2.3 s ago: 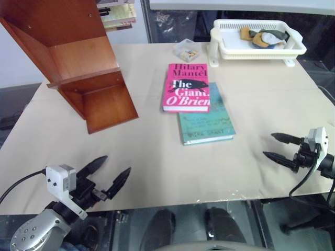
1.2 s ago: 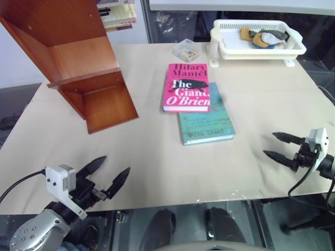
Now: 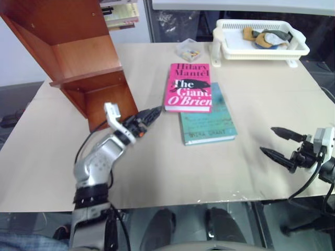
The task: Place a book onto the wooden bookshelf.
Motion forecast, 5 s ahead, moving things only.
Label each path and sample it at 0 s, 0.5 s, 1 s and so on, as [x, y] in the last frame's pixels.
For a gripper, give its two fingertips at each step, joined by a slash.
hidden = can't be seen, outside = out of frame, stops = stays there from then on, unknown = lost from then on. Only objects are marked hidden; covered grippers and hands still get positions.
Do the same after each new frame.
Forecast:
pink hardcover book: [187, 87] [191, 86] [196, 84] [202, 90] [205, 111] [205, 119] [203, 119] [199, 119] stops
left gripper: [161, 107]/[161, 112] [175, 98]/[172, 104] [184, 97]/[180, 104] [187, 107]/[183, 112] [189, 126]/[185, 132] [187, 136]/[182, 143] [174, 139]/[173, 149] [157, 139]/[163, 153] [140, 139]/[152, 158] [145, 129]/[155, 145] [161, 115]/[162, 127]
right gripper: [271, 128]/[260, 147] [275, 128]/[262, 148] [278, 128]/[264, 147] [279, 127]/[264, 147] [279, 128]/[264, 148] [274, 116]/[257, 133] [260, 106]/[245, 118] [241, 103]/[231, 110] [223, 99]/[217, 102] [233, 108]/[228, 115] [254, 123]/[250, 139]

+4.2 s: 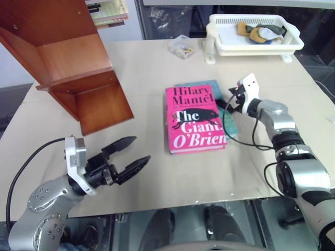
pink hardcover book: [195, 118] [196, 118] [197, 117] [198, 117] [199, 116] [199, 115] [202, 111] [225, 83] [192, 47] [165, 31] [135, 38]
left gripper: [136, 137]/[150, 156] [152, 123]/[158, 138] [167, 109]/[165, 120] [179, 108]/[176, 117] [187, 110]/[184, 117] [187, 110]/[185, 117] [188, 108]/[186, 115] [217, 85]/[210, 85] [186, 56]/[178, 44] [162, 38]/[159, 20] [135, 42]/[134, 24]
right gripper: [220, 99]/[214, 101] [241, 114]/[237, 125] [263, 129]/[259, 149] [274, 131]/[269, 155] [280, 127]/[275, 154] [283, 125]/[276, 152] [283, 124]/[276, 151] [288, 114]/[283, 139] [268, 104]/[265, 126] [254, 97]/[253, 119] [253, 84]/[253, 103]

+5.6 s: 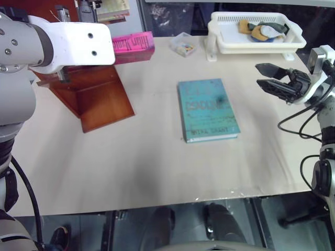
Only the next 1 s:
pink hardcover book: [96, 55] [86, 57] [86, 62]
left gripper: [103, 56]/[99, 40] [97, 56]/[93, 42] [107, 56]/[102, 46]
right gripper: [255, 65]/[256, 81] [251, 66]/[252, 82] [249, 65]/[249, 82]

